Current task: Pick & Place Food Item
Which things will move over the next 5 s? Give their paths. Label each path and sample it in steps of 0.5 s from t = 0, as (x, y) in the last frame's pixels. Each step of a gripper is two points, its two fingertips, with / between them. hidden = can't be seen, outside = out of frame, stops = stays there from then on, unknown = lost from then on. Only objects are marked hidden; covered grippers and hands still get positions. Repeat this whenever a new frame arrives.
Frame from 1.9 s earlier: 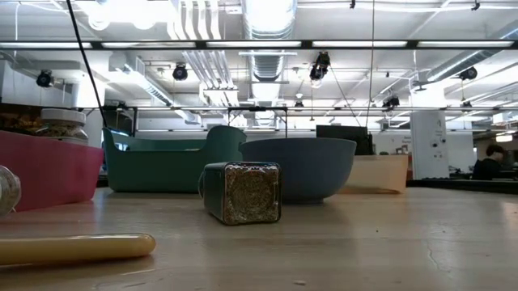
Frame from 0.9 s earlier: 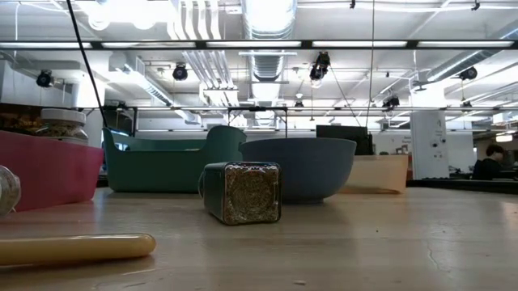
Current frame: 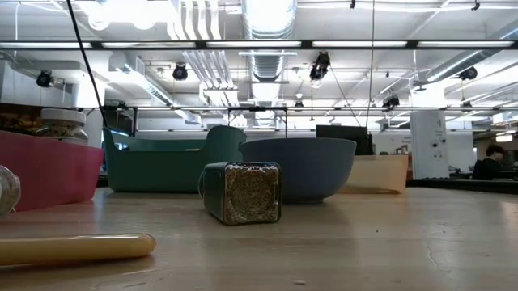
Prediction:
orange Maruchan ramen packet: hidden hidden hidden hidden hidden (154, 127) (151, 139) (149, 151) stops
robot's left gripper: outside outside outside outside (171, 72)/(171, 72) (163, 112)/(163, 112) (165, 145)/(165, 145) (168, 146)/(168, 146) (164, 148)/(176, 148) (159, 131)/(177, 129) (168, 97)/(183, 81)

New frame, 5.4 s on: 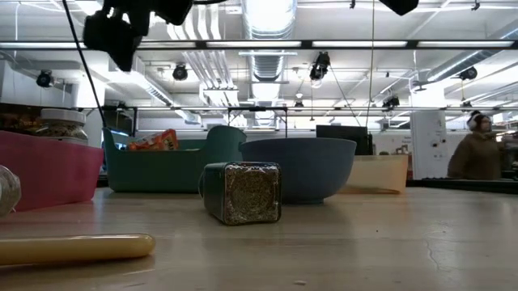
square spice jar with green label: (241, 192) (241, 192) (241, 192) (241, 192) (241, 192) (240, 192) (234, 188) (226, 175) (218, 163) hidden hidden
robot's left gripper: (131, 71)/(146, 38) (162, 103)/(202, 62) (180, 110)/(211, 80) (171, 118)/(188, 92) (112, 101)/(91, 79) (116, 79)/(94, 51) (105, 102)/(85, 78) (104, 103)/(86, 80) (109, 103)/(91, 78) (129, 88)/(103, 58) outside
robot's right gripper: outside outside (338, 1)/(357, 51) (268, 36)/(317, 72) (218, 77)/(276, 100) (207, 129)/(270, 146) (195, 167)/(260, 181) (206, 183)/(266, 194) (224, 190)/(264, 196) (172, 53)/(213, 82) outside

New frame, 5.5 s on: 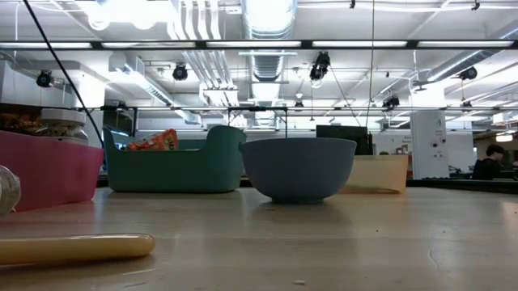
square spice jar with green label: hidden hidden hidden hidden hidden hidden hidden (77, 24) (39, 38) (27, 60) (25, 86)
robot's left gripper: outside outside outside outside outside outside outside outside (50, 23)/(28, 1) (45, 39)/(20, 23) (41, 58)/(15, 45)

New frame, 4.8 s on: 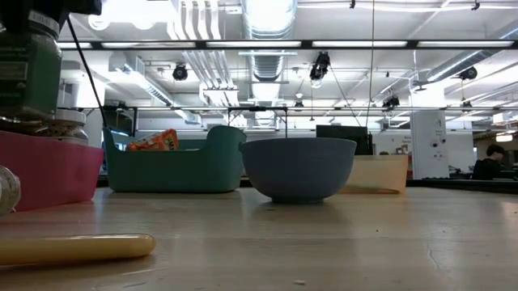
square spice jar with green label: (26, 73) (23, 107) (21, 136) (21, 142) (20, 149) (18, 148) stops
robot's left gripper: (45, 46)/(19, 31) (38, 73)/(11, 62) (33, 110)/(6, 104) (32, 123)/(5, 120) (37, 125)/outside (36, 107)/outside (32, 59)/outside outside outside outside outside

